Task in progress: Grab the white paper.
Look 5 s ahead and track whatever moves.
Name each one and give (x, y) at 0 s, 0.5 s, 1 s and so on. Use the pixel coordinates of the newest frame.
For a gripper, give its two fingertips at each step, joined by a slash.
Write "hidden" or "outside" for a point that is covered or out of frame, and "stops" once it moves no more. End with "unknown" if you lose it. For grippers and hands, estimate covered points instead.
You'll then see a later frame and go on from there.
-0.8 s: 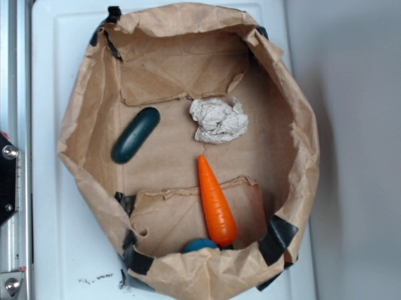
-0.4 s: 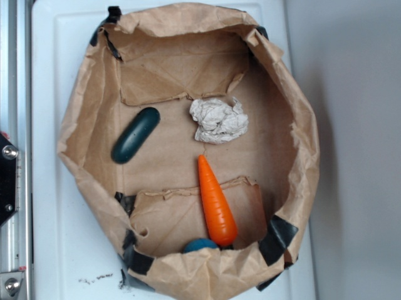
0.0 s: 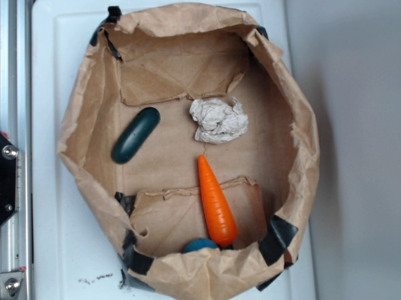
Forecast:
black robot gripper: outside outside (175, 169)/(222, 181) (186, 153)/(235, 166) (203, 126)/(255, 140) (210, 112)/(264, 126) (211, 106)/(266, 121) (208, 103)/(261, 121) (200, 105)/(252, 125) (195, 109)/(243, 129) (190, 112)/(235, 133)

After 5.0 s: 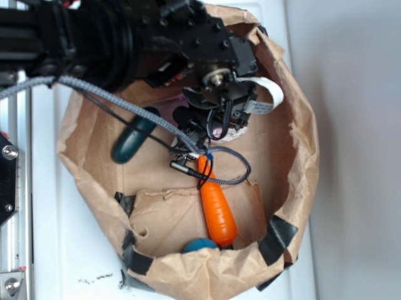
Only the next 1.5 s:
crumpled white paper: (219, 120) (217, 112) (215, 103) (213, 97)
black robot gripper: (190, 112)/(235, 133) (190, 105)/(227, 121) (189, 97)/(219, 109) (188, 91)/(213, 100)

